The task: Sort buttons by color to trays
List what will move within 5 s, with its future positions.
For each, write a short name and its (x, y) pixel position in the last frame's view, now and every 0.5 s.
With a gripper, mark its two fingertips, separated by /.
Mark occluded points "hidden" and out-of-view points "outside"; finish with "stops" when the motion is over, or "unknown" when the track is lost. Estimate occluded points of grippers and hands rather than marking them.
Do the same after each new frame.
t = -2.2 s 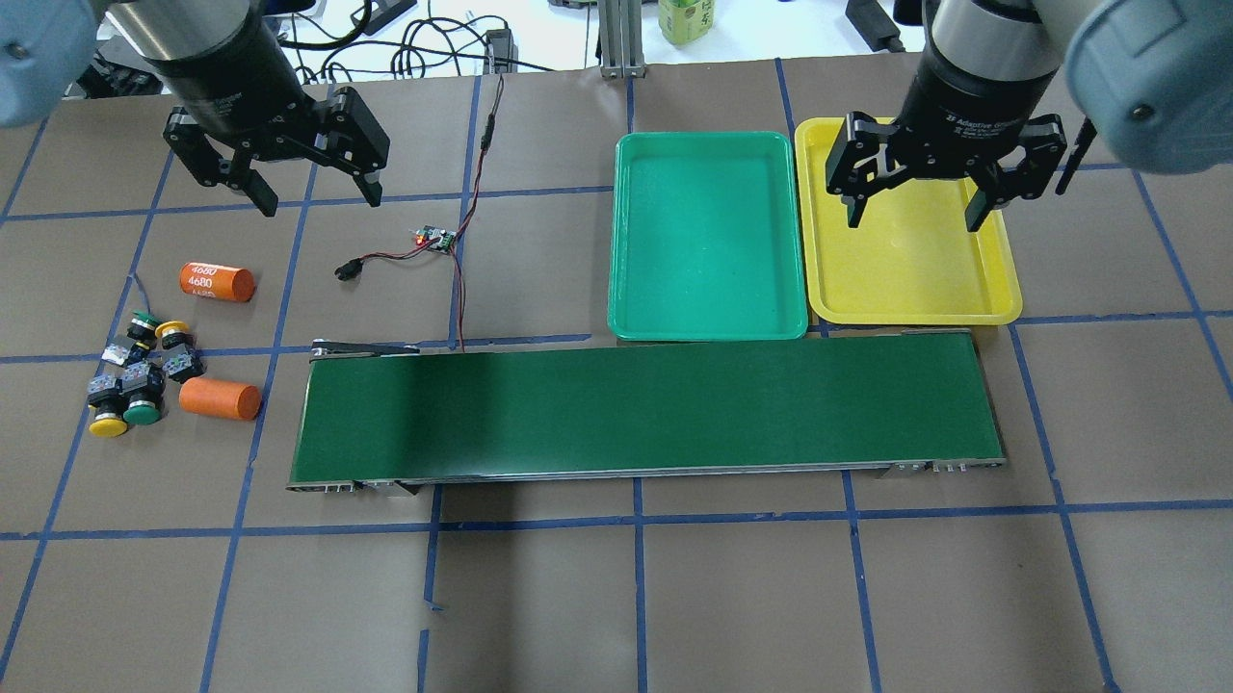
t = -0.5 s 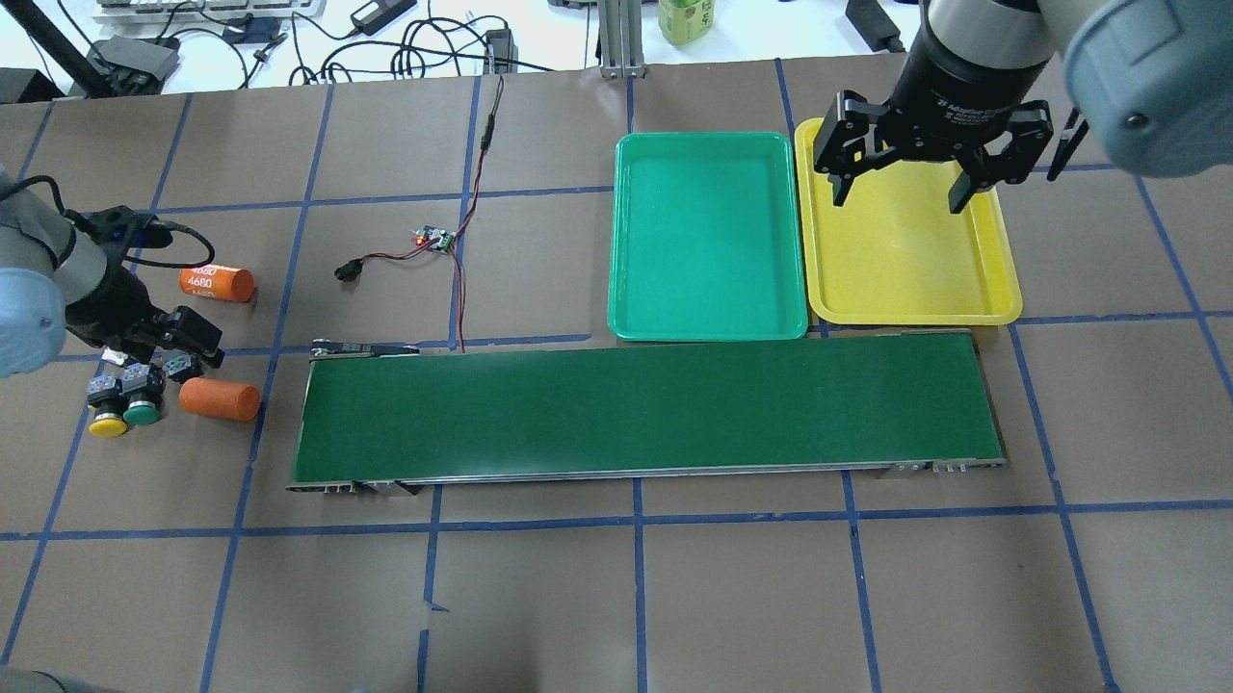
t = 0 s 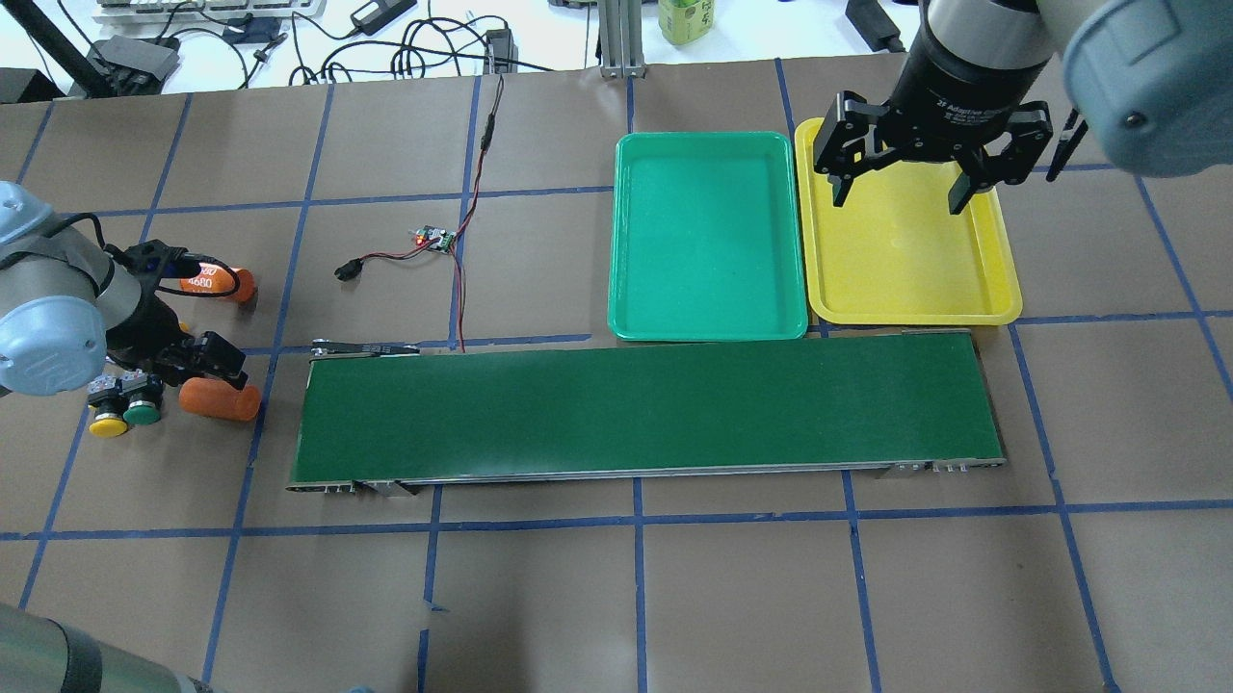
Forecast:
plain orange cylinder: (220, 398) (220, 398) (220, 398) (220, 399) (217, 401) (206, 393) (266, 396) (340, 406) (365, 410) (389, 414) (405, 412)
robot's left gripper: (182, 381)/(243, 383) (185, 381)/(244, 384) (184, 377)/(244, 381) (194, 385)/(253, 390) (198, 392)/(254, 396) (184, 385)/(241, 387) (233, 384)/(300, 377) (322, 411)/(391, 401) (352, 421)/(420, 410) (349, 399)/(422, 390) (286, 354)/(360, 345)

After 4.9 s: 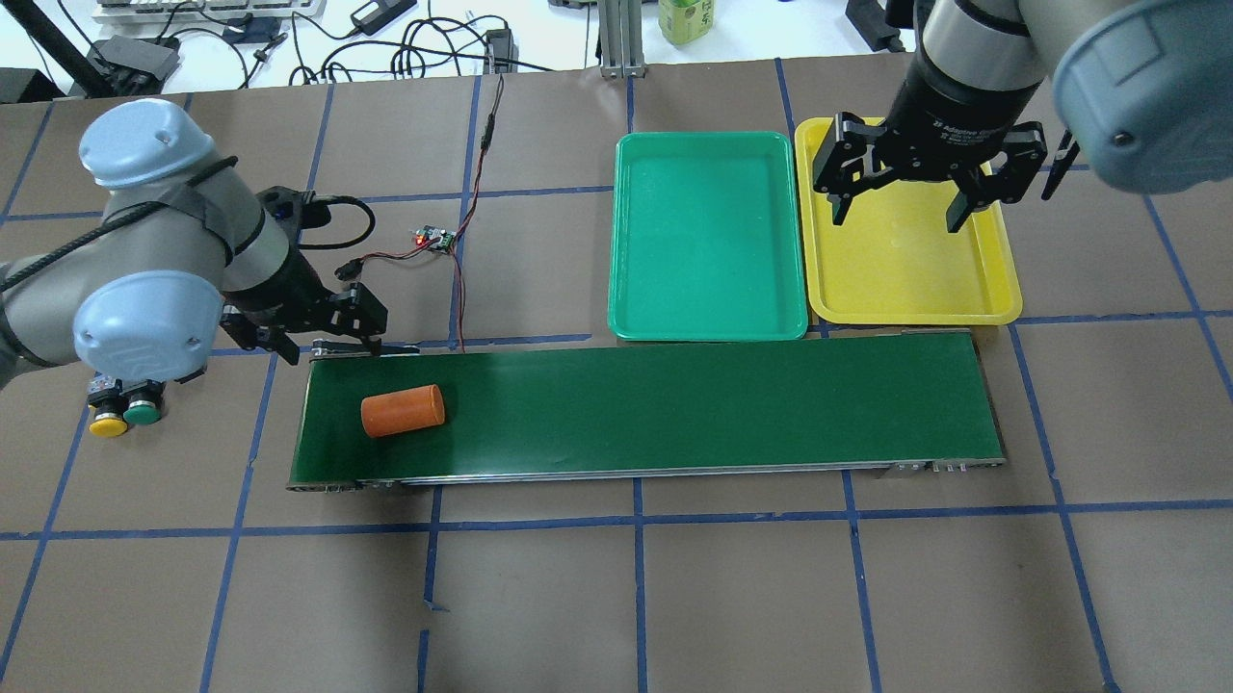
plain orange cylinder: (403, 412) (417, 410) (433, 410) (446, 409) (459, 408) (475, 408) (491, 407) (505, 406) (521, 406) (537, 406) (553, 405)
robot's left gripper: (305, 360)/(380, 352) (197, 343)/(265, 339) (168, 331)/(222, 346) (162, 319)/(202, 353) (168, 310)/(198, 353) (161, 324)/(188, 368) (159, 332)/(186, 375) (151, 328)/(177, 371) (163, 340)/(188, 382) (165, 341)/(189, 381) (170, 343)/(207, 370)
robot's right gripper: (841, 217)/(944, 225) (843, 244)/(944, 252) (868, 303)/(962, 307) (862, 387)/(944, 393) (858, 405)/(940, 411) (857, 409)/(938, 414) (857, 411)/(933, 400) (872, 394)/(914, 338) (868, 384)/(869, 312) (866, 389)/(865, 318) (881, 404)/(878, 333)

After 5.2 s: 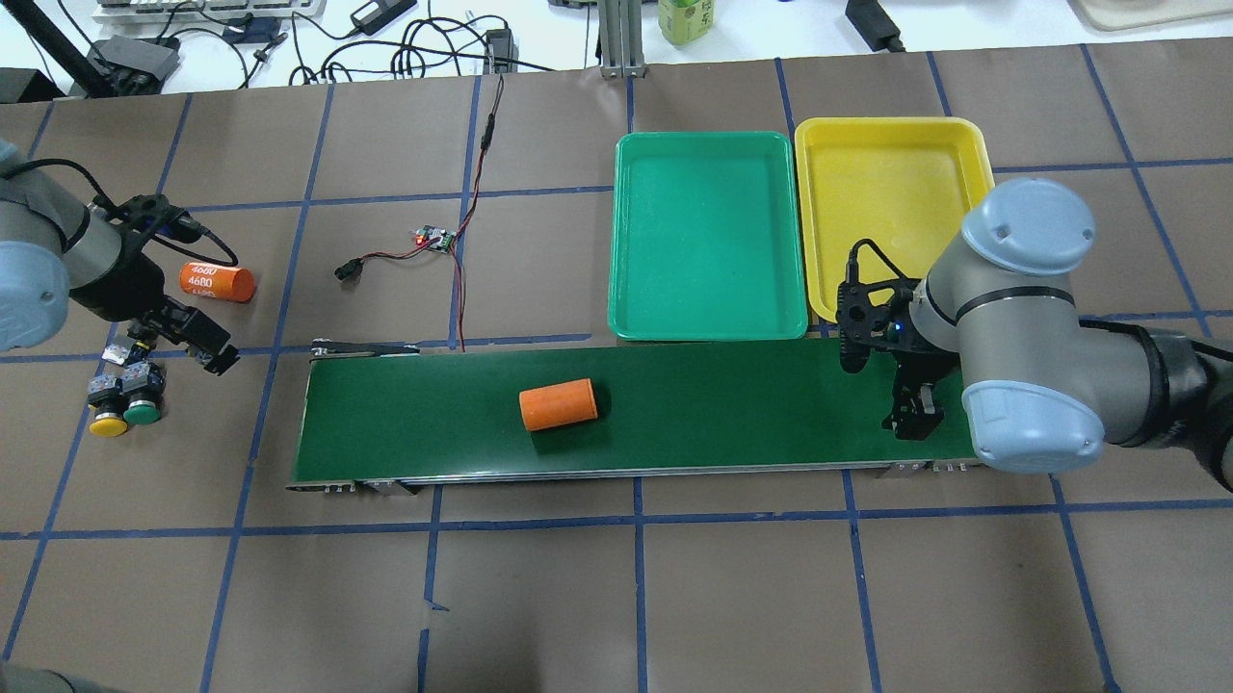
plain orange cylinder: (559, 404) (574, 403) (590, 402) (606, 402) (622, 402) (637, 402) (652, 400) (667, 400) (683, 400) (700, 398) (715, 398)
yellow push button: (204, 345) (288, 369) (367, 390) (411, 402) (429, 408) (444, 408) (459, 408) (475, 406) (491, 406) (507, 406) (521, 404)
robot's left gripper: (186, 342)/(230, 360) (264, 375)/(325, 373) (350, 402)/(415, 389) (382, 415)/(449, 399) (364, 380)/(437, 361) (271, 279)/(338, 266) (210, 238)/(273, 240) (188, 252)/(244, 260) (181, 262)/(236, 270) (184, 267)/(238, 276) (193, 277)/(243, 285)
robot's right gripper: (887, 420)/(882, 350) (883, 438)/(868, 367) (872, 439)/(855, 367) stops

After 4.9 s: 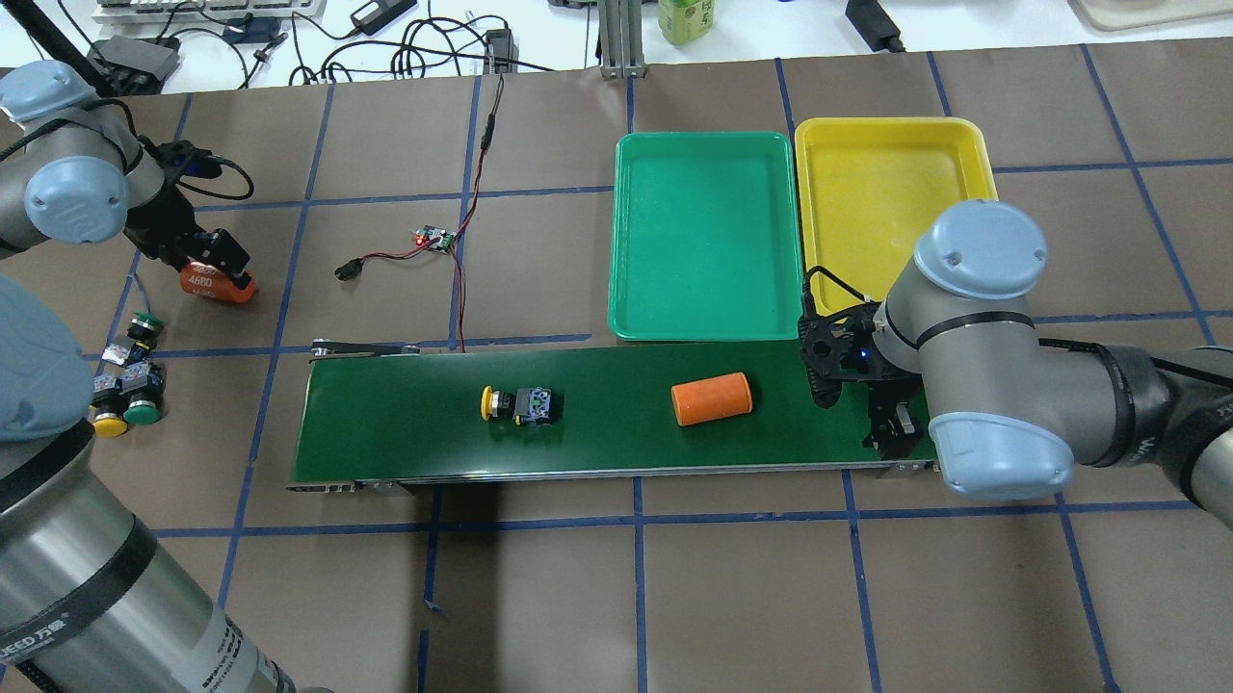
plain orange cylinder: (713, 398) (727, 398) (741, 397) (756, 397) (771, 396) (785, 396) (799, 395) (814, 395) (828, 395) (843, 394) (858, 393)
orange cylinder marked 4680: (218, 281) (217, 293) (260, 339) (340, 382) (408, 417) (416, 414) (425, 410) (436, 407) (451, 406) (466, 406) (480, 406)
yellow push button: (518, 404) (532, 404) (547, 404) (562, 403) (576, 402) (590, 402) (603, 402) (617, 401) (632, 400) (647, 400) (661, 400)
robot's left gripper: (192, 275)/(244, 284) (188, 286)/(239, 290) (238, 341)/(299, 337) (339, 403)/(409, 395) (379, 418)/(446, 408) (350, 393)/(424, 380) (211, 343)/(283, 331) (107, 323)/(171, 326) (103, 322)/(159, 331) (116, 333)/(160, 342) (124, 332)/(148, 337)

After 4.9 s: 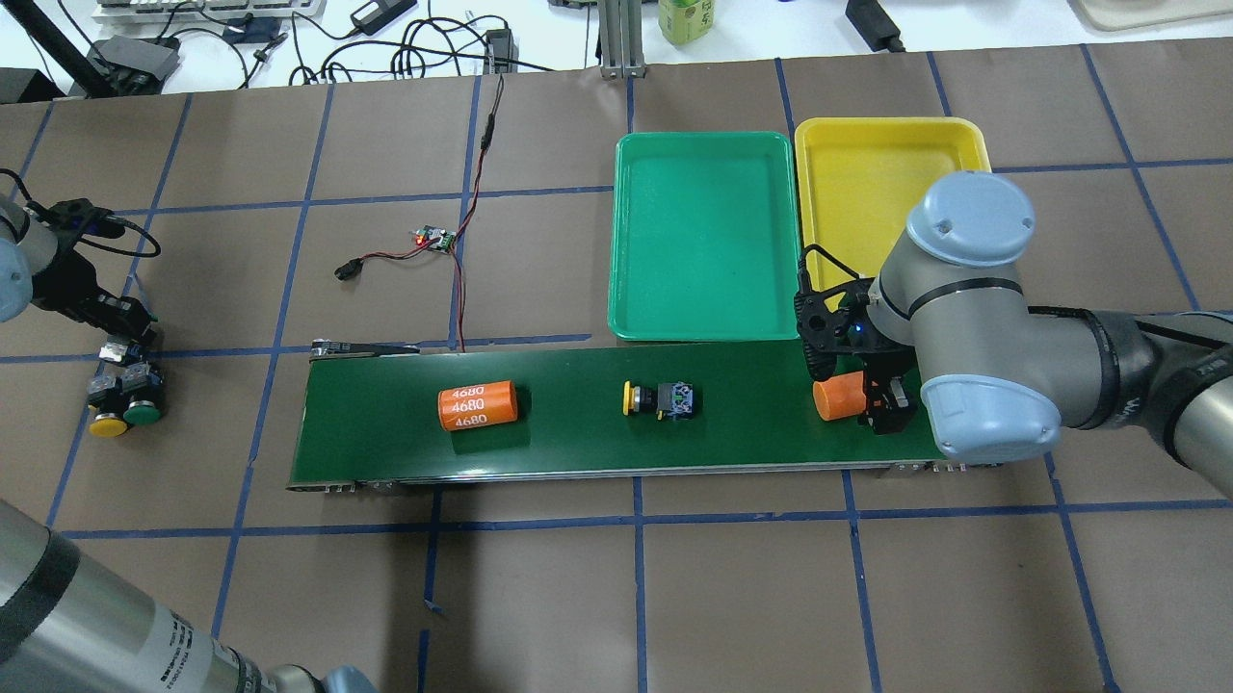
plain orange cylinder: (855, 393) (870, 393) (884, 393) (899, 393) (913, 392) (926, 391) (939, 391) hidden hidden hidden hidden
orange cylinder marked 4680: (478, 406) (492, 404) (506, 404) (520, 404) (534, 403) (548, 402) (561, 402) (576, 402) (591, 401) (607, 400) (621, 400)
yellow push button: (659, 400) (673, 399) (688, 398) (703, 398) (717, 397) (731, 397) (744, 397) (758, 396) (773, 395) (788, 395) (802, 394)
green push button: (125, 337) (143, 318) (251, 351) (368, 390) (415, 408) (432, 414) (445, 414) (460, 413) (474, 413) (489, 412) (503, 411)
robot's left gripper: (127, 336)/(151, 341) (138, 312)/(164, 316) (252, 348)/(280, 347) (374, 386)/(405, 382) (407, 412)/(440, 409) (350, 384)/(422, 379) (224, 345)/(299, 335) (94, 374)/(165, 363) (86, 384)/(152, 375) (114, 381)/(176, 374) (126, 386)/(185, 379)

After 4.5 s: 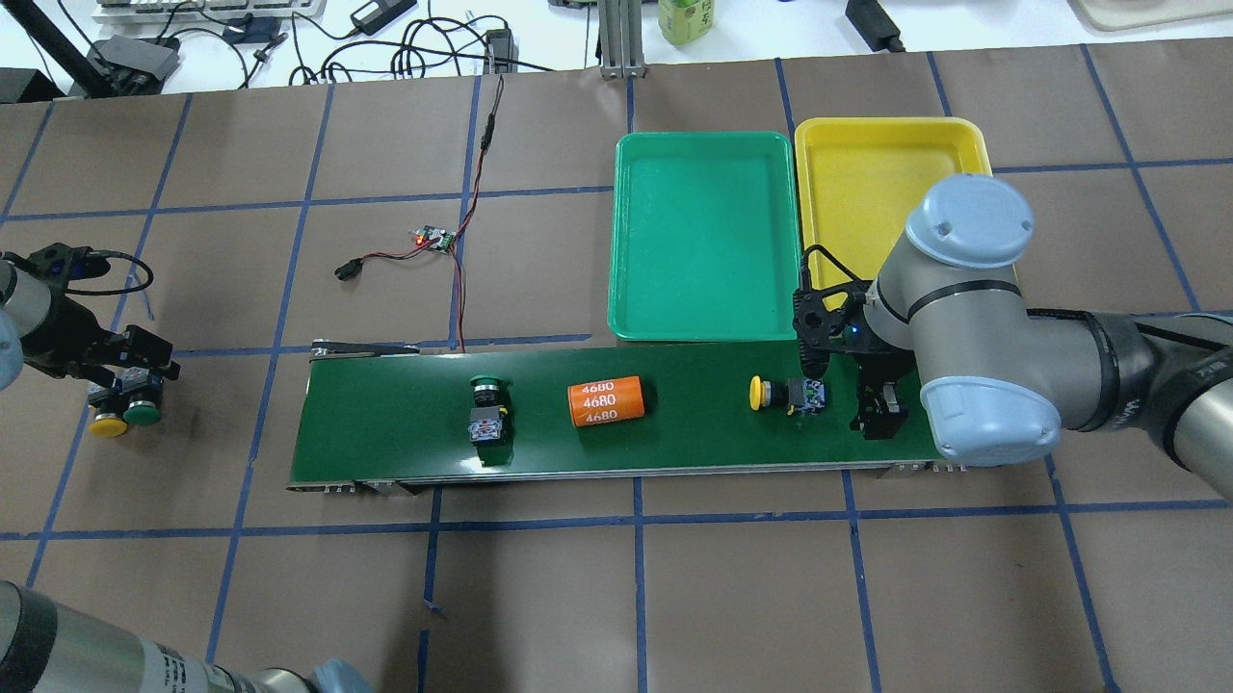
plain orange cylinder: hidden hidden hidden (1098, 410) (1125, 417) (1135, 418) stops
orange cylinder marked 4680: (607, 400) (621, 400) (635, 400) (651, 398) (665, 398) (679, 398) (693, 397) (711, 397) (726, 397) (742, 396) (757, 395)
yellow push button: (788, 395) (802, 394) (816, 393) (830, 393) (837, 387) (857, 321) (894, 276) (883, 292) (884, 291) hidden hidden
green push button: (489, 412) (503, 411) (518, 410) (532, 410) (546, 408) (560, 408) (574, 408) (591, 406) (606, 406) (620, 406) (635, 404)
green push button: (141, 393) (141, 393) (141, 393) (143, 393) (153, 393) (159, 374) (225, 356) (367, 382) (415, 414) (430, 409) (446, 408)
robot's left gripper: (115, 381)/(176, 374) (126, 386)/(185, 379) (121, 383)/(180, 378) (120, 383)/(180, 378) (138, 391)/(183, 386) (147, 374)/(176, 374) (222, 350)/(252, 349) (374, 382)/(407, 384) (399, 407)/(432, 409) (348, 345)/(419, 349) (201, 342)/(277, 333)
robot's right gripper: (856, 423)/(845, 354) (855, 424)/(843, 354) (855, 424)/(843, 355) (854, 420)/(845, 362) (853, 404)/(847, 374) (858, 344)/(854, 314) (903, 295)/(902, 267) (904, 305)/(904, 249) (891, 321)/(889, 256) (849, 395)/(839, 324) (845, 410)/(833, 340)

